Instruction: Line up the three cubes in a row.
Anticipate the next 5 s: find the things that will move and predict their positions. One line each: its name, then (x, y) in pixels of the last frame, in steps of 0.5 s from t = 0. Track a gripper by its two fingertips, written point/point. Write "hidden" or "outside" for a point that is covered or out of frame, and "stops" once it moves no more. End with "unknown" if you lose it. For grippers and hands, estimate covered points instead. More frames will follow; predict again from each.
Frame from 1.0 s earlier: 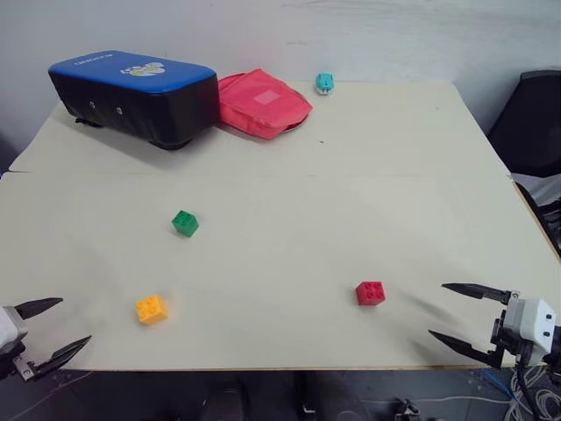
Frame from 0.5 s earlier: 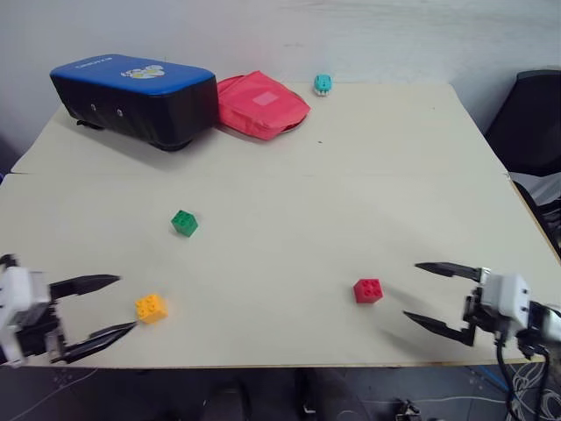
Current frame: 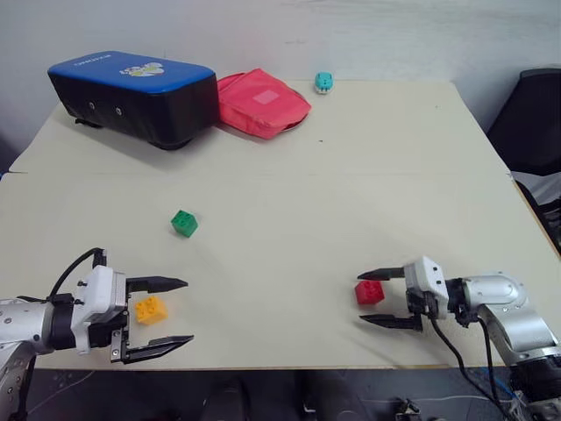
red cube: (369, 292) (348, 289) (325, 284) (311, 281) (314, 281) stops
green cube: (184, 223) (183, 223) (183, 223) (183, 223) (188, 221) (182, 221) (183, 217) (213, 239) (269, 279) stops
yellow cube: (152, 310) (150, 310) (149, 310) (150, 309) (154, 306) (151, 309) (155, 303) (160, 301) stops
left gripper: (188, 284)/(195, 337) (178, 283)/(188, 333) (168, 279)/(182, 327) (129, 266)/(155, 302) (87, 243)/(122, 264) (165, 202)/(195, 216) (181, 209)/(198, 218) (219, 228)/(226, 252) (275, 269)/(276, 291) (275, 267)/(275, 291) (256, 260)/(258, 296)
right gripper: (357, 277)/(359, 317) (335, 272)/(337, 308) (311, 260)/(312, 302) (311, 238)/(309, 284) (354, 229)/(344, 278) (357, 232)/(345, 280) (354, 234)/(342, 282) (387, 259)/(379, 309) (400, 272)/(392, 323) (400, 269)/(390, 320) (395, 275)/(389, 326)

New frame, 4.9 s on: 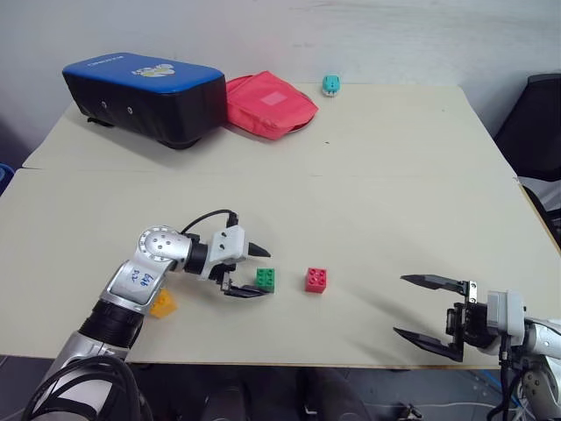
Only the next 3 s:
yellow cube: (162, 303) (162, 302) (162, 302) (160, 302) (154, 303) (205, 274) (214, 275)
left gripper: (271, 256)/(271, 292) (197, 275)/(208, 311) (124, 294)/(145, 330) (133, 292)/(152, 324) (158, 293)/(169, 310) (210, 262)/(213, 285) (220, 264)/(222, 286)
right gripper: (400, 277)/(393, 328) (376, 267)/(373, 320) (352, 257)/(353, 312) (345, 256)/(347, 312) (352, 261)/(352, 317) (359, 262)/(359, 318) (363, 270)/(360, 326)

